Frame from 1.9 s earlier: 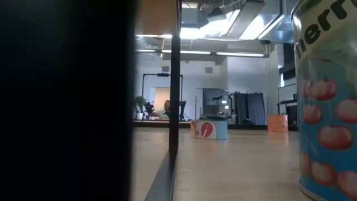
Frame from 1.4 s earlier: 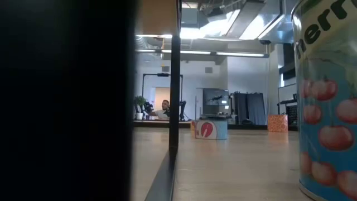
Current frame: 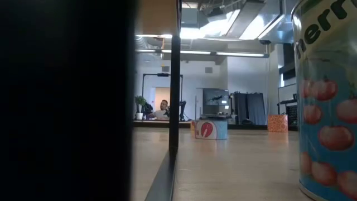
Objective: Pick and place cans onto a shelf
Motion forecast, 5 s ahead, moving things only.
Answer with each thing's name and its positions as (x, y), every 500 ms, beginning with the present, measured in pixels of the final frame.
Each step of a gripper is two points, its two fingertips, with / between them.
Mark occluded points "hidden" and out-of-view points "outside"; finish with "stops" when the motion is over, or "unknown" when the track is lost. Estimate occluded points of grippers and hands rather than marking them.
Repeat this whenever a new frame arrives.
robot's left gripper: outside outside outside outside outside (35, 18)/(36, 17) (39, 40)/(43, 39) (49, 77)/(52, 76) (49, 81)/(52, 81) (46, 90)/(48, 90) (40, 93)/(40, 93)
robot's right gripper: (302, 4)/(300, 5) outside outside outside outside outside outside outside outside outside outside

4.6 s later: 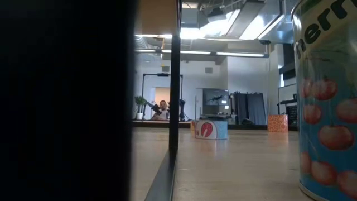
robot's left gripper: (45, 91)/(47, 92) (40, 90)/(40, 90) (65, 26)/(65, 26) outside outside outside stops

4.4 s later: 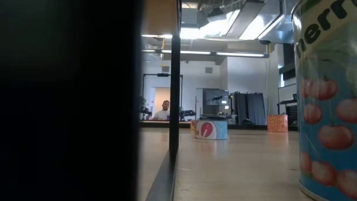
robot's left gripper: outside outside outside outside outside outside (81, 44)/(82, 44) (89, 78)/(90, 78) (94, 90)/(95, 90) (94, 95)/(94, 95) (94, 95)/(95, 96)

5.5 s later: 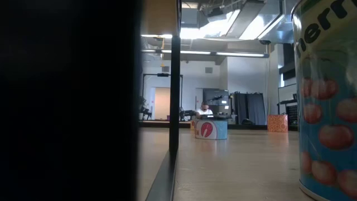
robot's left gripper: (93, 94)/(95, 95) (94, 94)/(96, 95) (94, 94)/(96, 95) (86, 99)/(88, 100) (89, 97)/(91, 99) (90, 99)/(92, 100) (86, 103)/(88, 104) (87, 95)/(87, 95) (103, 53)/(104, 53) outside outside

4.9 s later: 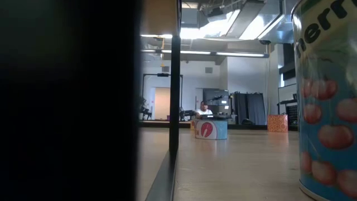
robot's right gripper: outside outside outside outside outside outside outside outside outside (247, 24)/(247, 24) (261, 63)/(264, 63)

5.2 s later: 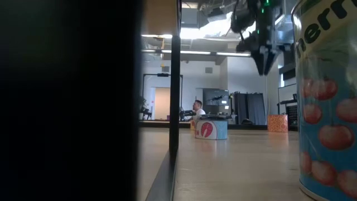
orange patterned can: (278, 123) (278, 123) (278, 123) (278, 123) (275, 118) (257, 94) (234, 68) hidden hidden hidden hidden
robot's right gripper: (261, 78)/(265, 78) (267, 101)/(271, 101) (267, 109)/(272, 108) (271, 119)/(275, 118) (273, 121)/(273, 121) (251, 92)/(252, 92) (214, 34)/(214, 34) (167, 13)/(167, 13) (152, 13)/(152, 13) (146, 0)/(146, 0) (145, 0)/(145, 0)

